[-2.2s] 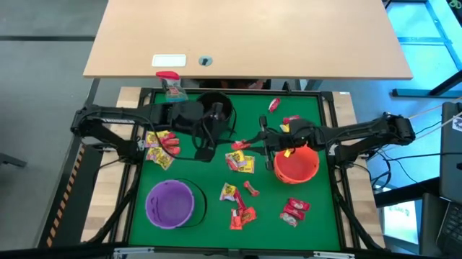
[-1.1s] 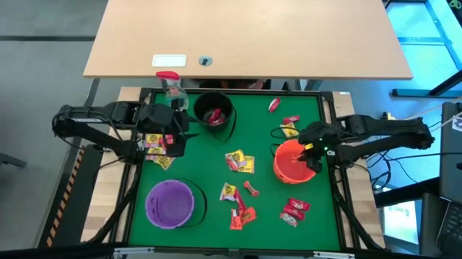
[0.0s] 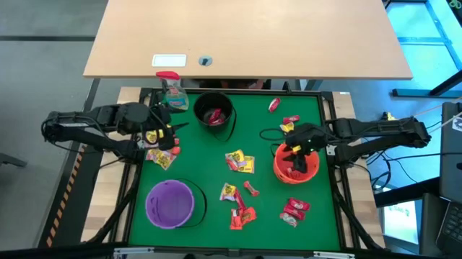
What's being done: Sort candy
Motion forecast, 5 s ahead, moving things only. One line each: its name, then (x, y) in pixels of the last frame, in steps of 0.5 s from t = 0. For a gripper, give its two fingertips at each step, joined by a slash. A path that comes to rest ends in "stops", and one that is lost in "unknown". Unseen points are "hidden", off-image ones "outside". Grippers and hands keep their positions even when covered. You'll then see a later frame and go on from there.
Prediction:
robot's left gripper: (187, 112)/(189, 123) (187, 116)/(188, 127) (187, 116)/(188, 127) (187, 115)/(189, 126) (187, 115)/(189, 125) (187, 116)/(188, 127) (187, 127)/(188, 137) (173, 126)/(176, 135) (167, 135)/(170, 143) (166, 132)/(171, 138) (167, 136)/(172, 142)
robot's right gripper: (282, 160)/(283, 152) (267, 152)/(266, 142) (264, 143)/(265, 134) (263, 142)/(264, 132) (263, 141)/(264, 131) (260, 143)/(261, 133) stops

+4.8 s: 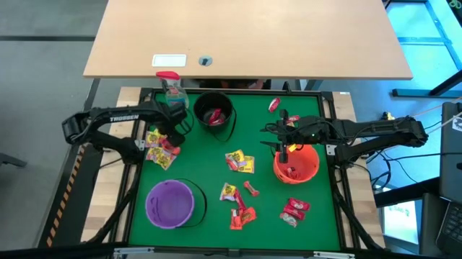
pink and white wrapped candy: (171, 142) (170, 142) (173, 139) (176, 136) (186, 124) (204, 107) (214, 107) (215, 114) stops
robot's left gripper: (169, 132)/(174, 138) (168, 139)/(172, 145) (170, 141)/(173, 145) (172, 141)/(172, 141) (180, 122)/(180, 122) (204, 105)/(204, 105) (210, 104)/(210, 104) (201, 100)/(204, 107) (178, 118)/(182, 124) (168, 134)/(173, 138) (166, 136)/(171, 141)

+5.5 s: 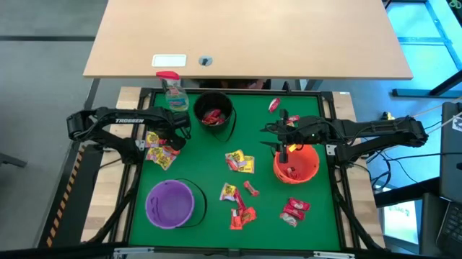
black bucket: (214, 111) (214, 111) (214, 111) (214, 111) (214, 111) (214, 111) (214, 111) (214, 111) (212, 111) (210, 110) (205, 106)
pink and white wrapped candy: (214, 114) (214, 114) (214, 114) (214, 114) (214, 114) (214, 114) (214, 114) (214, 114) (214, 113) (212, 110) (206, 105)
robot's left gripper: (166, 136)/(171, 141) (167, 136)/(171, 140) (168, 135)/(172, 140) (169, 135)/(173, 139) (168, 134)/(173, 139) (172, 133)/(176, 137) (182, 116)/(186, 122) (199, 121)/(200, 128) (202, 118)/(202, 125) (203, 123)/(203, 126) (204, 125)/(204, 125)

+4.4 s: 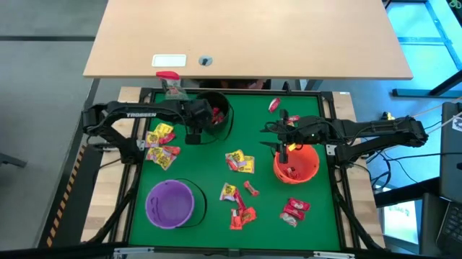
black bucket: (212, 112) (204, 106) (205, 106) (206, 106) (211, 108) (214, 113) (214, 115) (215, 116) stops
pink and white wrapped candy: (214, 112) (206, 105) (206, 104) (205, 102) (210, 104) (214, 111) (213, 113) (214, 113) (214, 112) (214, 112) (215, 116)
dark pink wrapped candy: (217, 117) (210, 109) (211, 110) (210, 108) (215, 110) (219, 116) (218, 118) (219, 119) (219, 118) (219, 118) (220, 121)
robot's left gripper: (203, 122)/(203, 127) (204, 125)/(204, 125) (205, 122)/(205, 122) (202, 121)/(202, 121) (205, 123)/(205, 123) (209, 129)/(209, 129) (207, 129)/(207, 129) (208, 128)/(208, 128) (208, 127)/(208, 127) (208, 128)/(208, 128) (212, 126)/(209, 130)
robot's right gripper: (259, 142)/(260, 132) (259, 142)/(260, 132) (257, 139)/(258, 129) (257, 139)/(258, 128) (245, 141)/(246, 131) (234, 138)/(234, 128) (234, 123)/(237, 113) (227, 114)/(230, 106) (229, 111)/(234, 104) (231, 108)/(231, 107) (231, 106)/(231, 106)

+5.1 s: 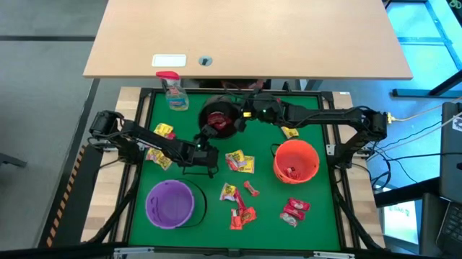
black bucket: (219, 117) (223, 121) (226, 119) (230, 113) (239, 108) (240, 108) (237, 110) (235, 112) (234, 115) (234, 117) (234, 119)
pink and white wrapped candy: (216, 117) (219, 124) (222, 123) (228, 115) hidden hidden hidden hidden hidden hidden hidden
dark pink wrapped candy: (221, 122) (225, 129) (227, 127) (232, 118) hidden hidden hidden hidden hidden hidden hidden
robot's left gripper: (213, 126)/(210, 129) (222, 132)/(218, 136) (222, 131)/(218, 139) (222, 136)/(219, 144) (219, 131)/(220, 142) (220, 132)/(221, 144) (218, 135)/(219, 147) (217, 135)/(218, 147) (216, 135)/(218, 147) (215, 135)/(217, 147) (223, 132)/(226, 144)
robot's right gripper: (231, 105)/(232, 104) (233, 103)/(233, 103) (235, 100)/(235, 100) (240, 95)/(240, 95) (248, 90)/(248, 90) (245, 100)/(245, 100) (237, 112)/(237, 111) (231, 122)/(232, 119) (228, 116)/(230, 113) (228, 117)/(230, 113) (240, 105)/(242, 101)

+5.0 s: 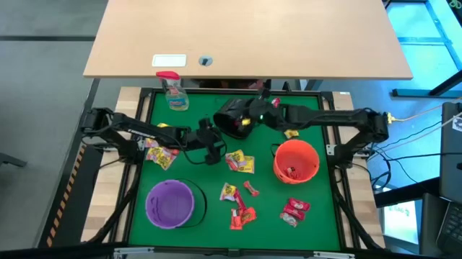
black bucket: (234, 119) (236, 118) (240, 113) (236, 116) (233, 118) (231, 118) (230, 117) (228, 117) (225, 118) (223, 119) (220, 119)
robot's left gripper: (223, 132)/(226, 144) (228, 124)/(233, 134) (234, 116)/(239, 126) (233, 116)/(238, 126) (235, 116)/(238, 124) (231, 116)/(233, 122) (234, 123)/(234, 124) (235, 123)/(236, 127) (231, 124)/(232, 129) (226, 123)/(228, 129) (217, 118)/(220, 124)
robot's right gripper: (240, 105)/(242, 101) (247, 91)/(250, 88) (250, 93)/(252, 90) (246, 101)/(248, 99) (243, 106)/(244, 104) stops

